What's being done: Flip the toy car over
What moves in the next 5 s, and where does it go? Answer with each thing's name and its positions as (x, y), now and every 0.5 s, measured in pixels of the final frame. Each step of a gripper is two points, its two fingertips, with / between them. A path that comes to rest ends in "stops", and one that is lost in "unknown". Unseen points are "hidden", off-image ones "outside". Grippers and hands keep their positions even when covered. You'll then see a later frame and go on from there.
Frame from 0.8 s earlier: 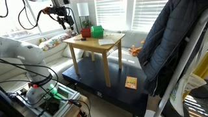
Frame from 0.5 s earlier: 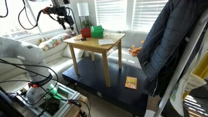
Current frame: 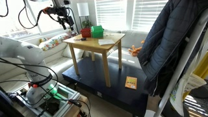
gripper: (73, 30)/(66, 30) (80, 33)/(75, 32) (83, 35)/(80, 33) (83, 37)/(82, 34) (83, 37)/(83, 34) (84, 39)/(84, 35) (85, 40)/(87, 36) (84, 40)/(86, 37) (85, 40)/(86, 38) (85, 40)/(85, 39) (85, 37)/(85, 36)

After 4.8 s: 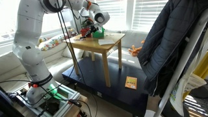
dark blue toy car: (83, 37) (86, 34) (90, 32) (94, 33) (97, 33) (97, 33) (97, 34) (96, 36) (96, 39) (95, 39) (94, 39)
gripper: (84, 38)/(85, 37) (87, 35)/(87, 34) (91, 32)/(91, 31) (95, 32)/(95, 31) (97, 31)/(97, 30) (97, 31)/(97, 30) (96, 30)/(96, 29) (95, 34)/(95, 33) (94, 36)/(94, 35) (93, 37)/(94, 36) (92, 37)/(92, 35)

